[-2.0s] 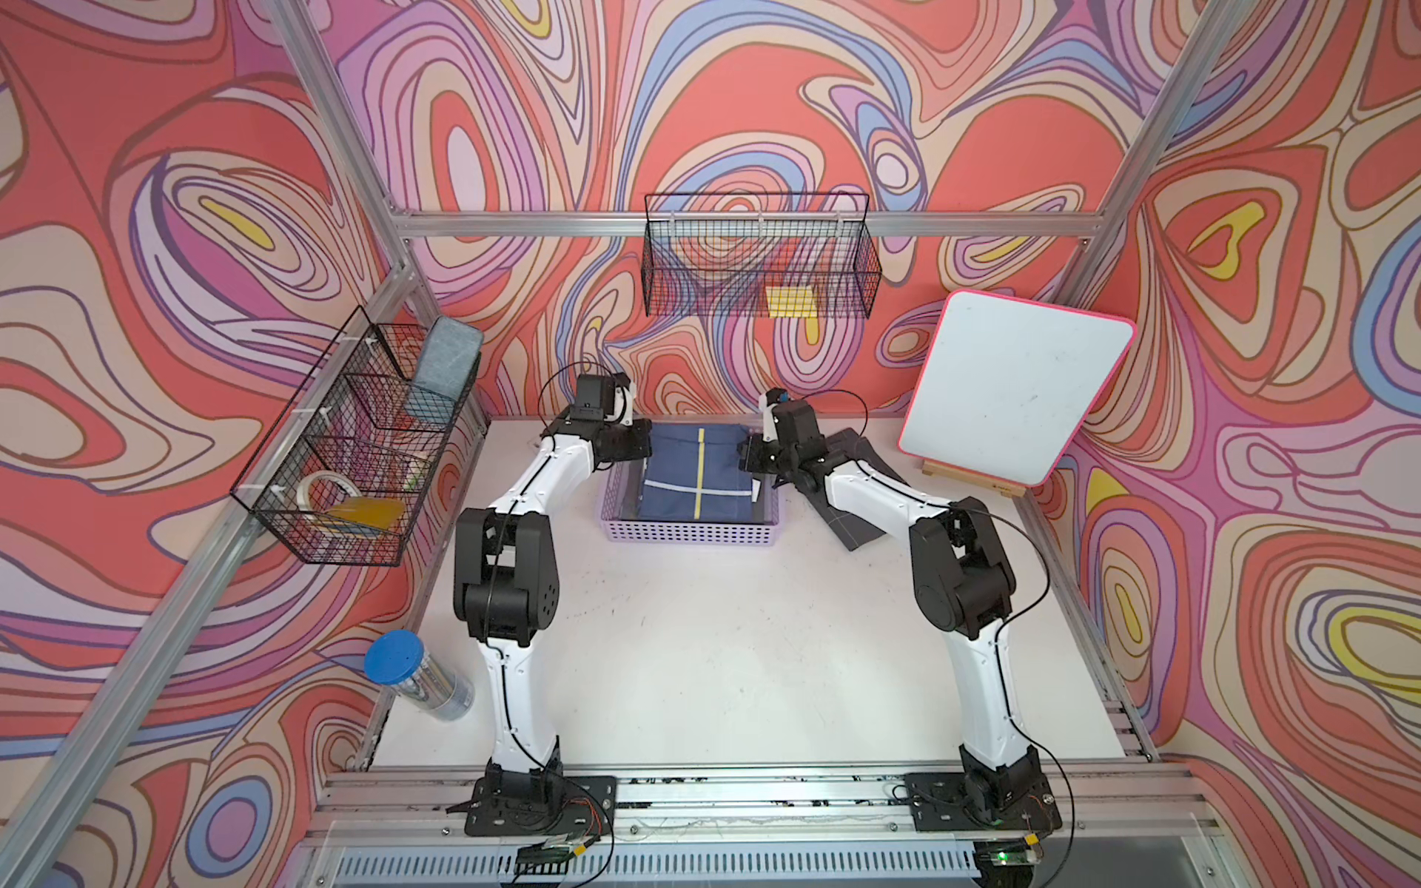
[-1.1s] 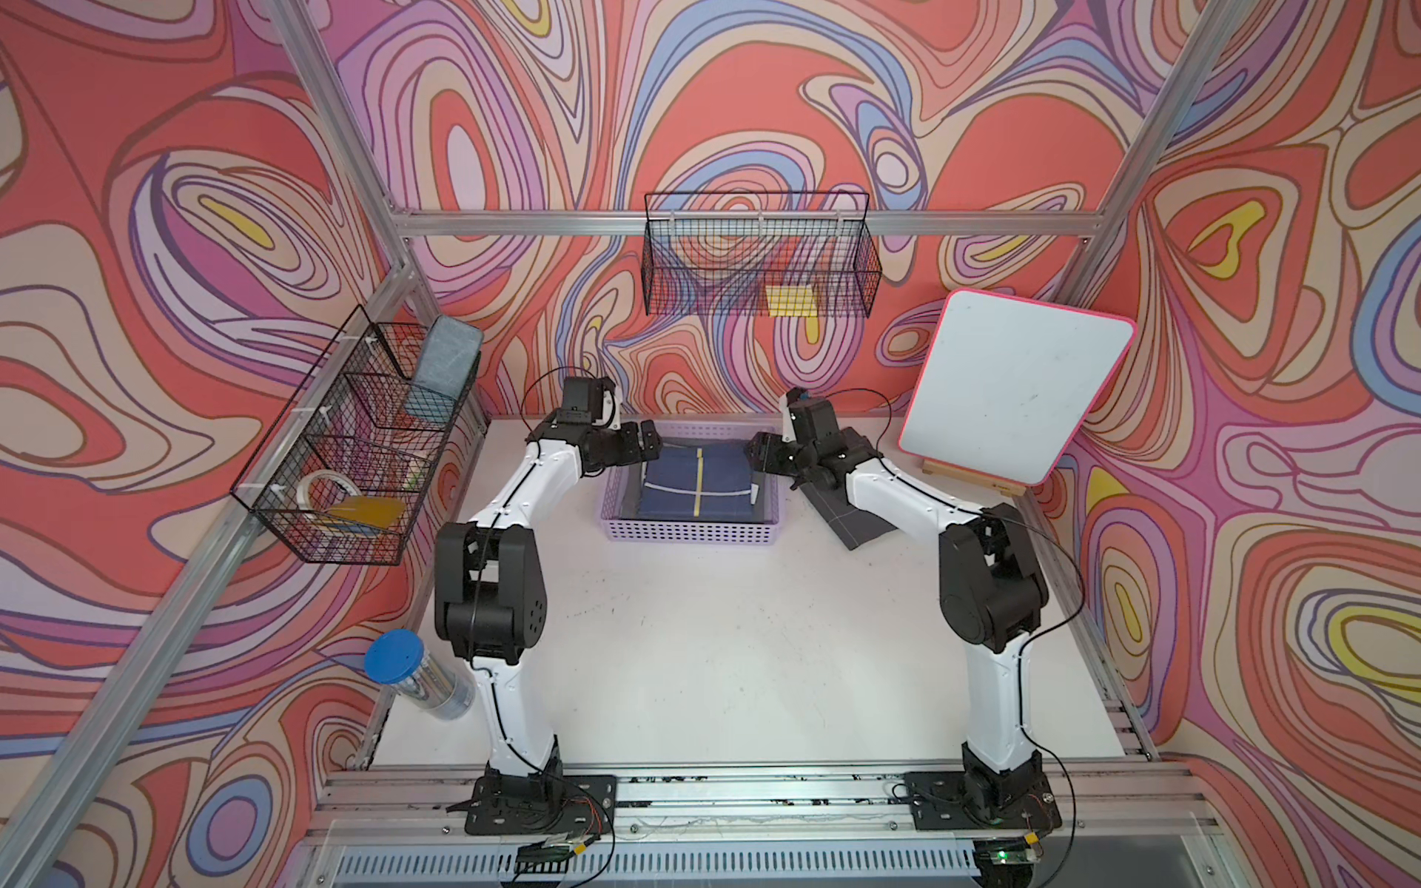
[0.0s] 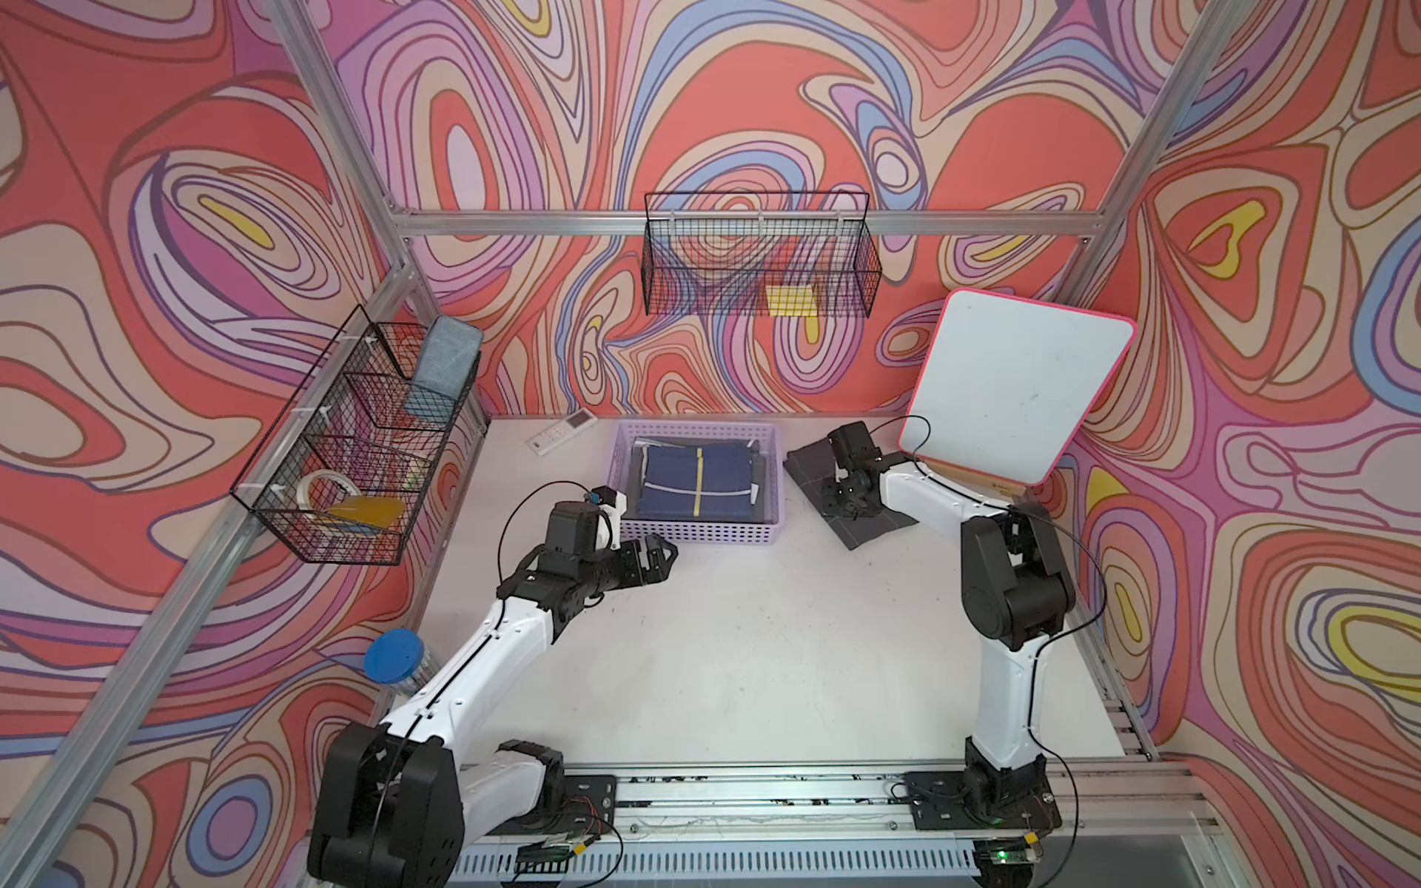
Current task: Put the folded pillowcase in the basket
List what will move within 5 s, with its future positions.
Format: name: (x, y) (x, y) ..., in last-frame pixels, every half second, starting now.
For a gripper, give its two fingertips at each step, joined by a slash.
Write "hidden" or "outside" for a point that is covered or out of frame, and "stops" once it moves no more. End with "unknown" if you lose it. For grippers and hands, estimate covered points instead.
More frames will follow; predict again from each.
grey checked folded pillowcase: (850, 486) (850, 488) (850, 492) (868, 538) (873, 550) (873, 551) (871, 572) (837, 621) (785, 642) stops
robot's left gripper: (631, 560)/(676, 551) (632, 563)/(677, 554) (632, 566)/(677, 557) (632, 571)/(676, 563) (630, 571)/(675, 563) (630, 576)/(674, 567) (629, 578)/(674, 569) (623, 581)/(669, 571) (631, 594)/(677, 587) (678, 608)/(725, 610) (701, 601)/(741, 606)
robot's right gripper: (826, 505)/(851, 506) (831, 521)/(848, 520) (841, 530)/(842, 530) (871, 580)/(873, 580) (835, 550)/(858, 552) (817, 546)/(834, 547) (831, 562)/(832, 562) (788, 625)/(789, 625) (727, 658)/(750, 645) (810, 592)/(846, 594) (858, 602)/(905, 611)

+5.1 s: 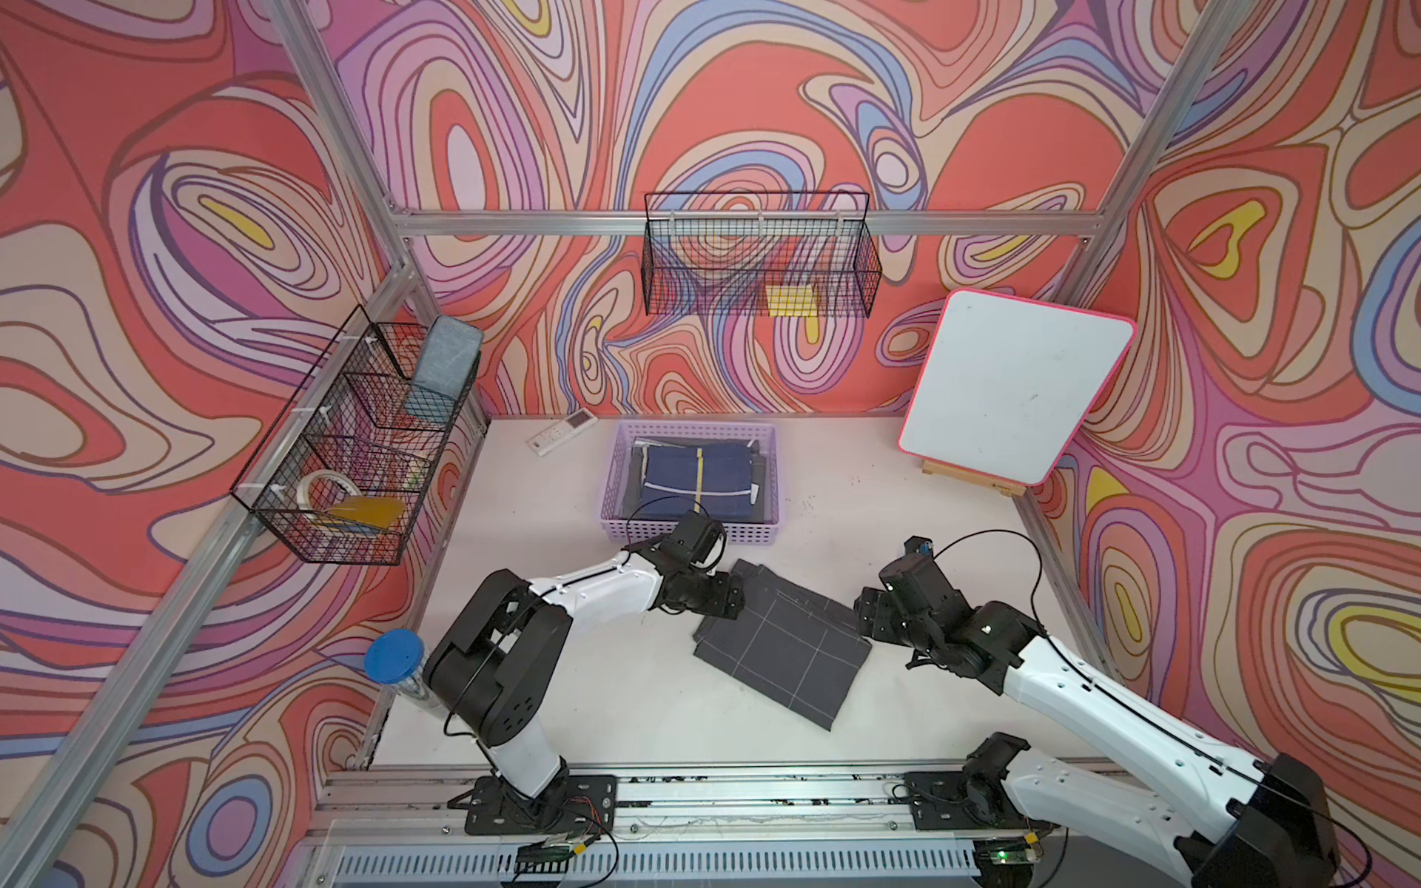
grey checked folded pillowcase: (782, 644) (787, 646) (776, 645) (759, 644) (753, 643) (752, 641) (750, 633) (743, 590) (722, 525) (700, 470) (697, 466)
robot's left gripper: (705, 599)/(744, 605) (726, 602)/(749, 607) (736, 607)/(737, 608) (701, 620)/(702, 620) (691, 624)/(692, 624) (690, 624)/(692, 624) (690, 622)/(692, 622) (685, 591)/(687, 591) (661, 503)/(663, 503) (647, 455)/(648, 454) (642, 448)/(643, 447)
robot's right gripper: (860, 605)/(908, 614) (860, 611)/(908, 620) (858, 617)/(906, 627) (834, 619)/(876, 627) (807, 618)/(838, 623) (803, 612)/(812, 613) (801, 604)/(803, 605) (804, 570)/(806, 571) (780, 487)/(782, 487) (750, 438)/(752, 438) (741, 432)/(743, 433)

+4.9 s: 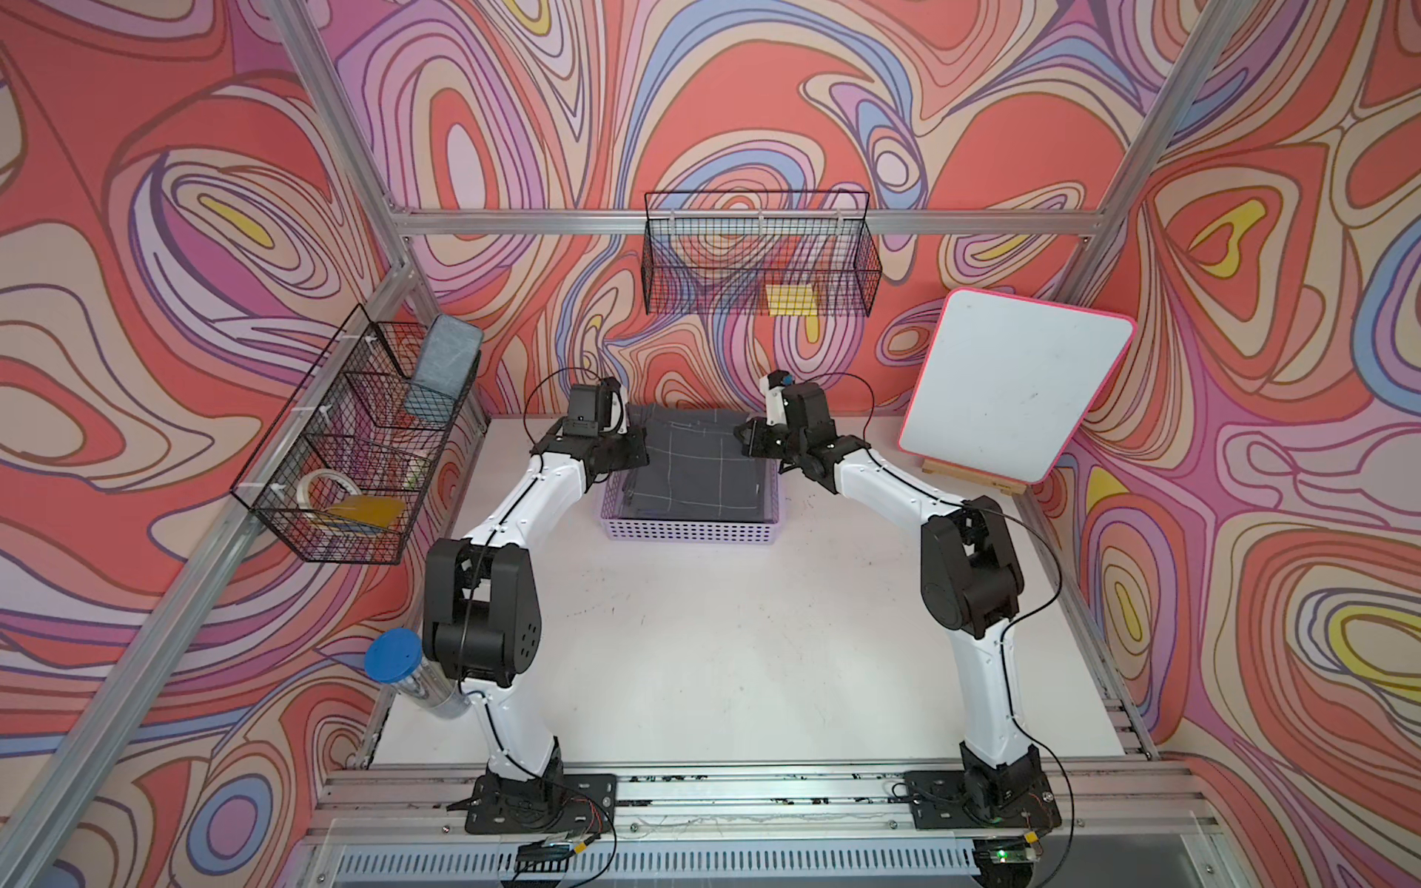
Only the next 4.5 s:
robot's left gripper: (642, 447)/(643, 447) (645, 454)/(647, 454) (629, 457)/(657, 450) (605, 457)/(651, 446) (571, 515)/(623, 509) (553, 539)/(609, 539) (558, 551)/(610, 553) (552, 533)/(605, 534) stops
robot's right gripper: (738, 431)/(740, 431) (742, 437)/(744, 438) (737, 434)/(755, 438) (748, 425)/(787, 431) (809, 477)/(858, 470) (873, 502)/(932, 503) (885, 510)/(945, 513) (903, 506)/(963, 509) (894, 525)/(947, 528) (897, 513)/(949, 516)

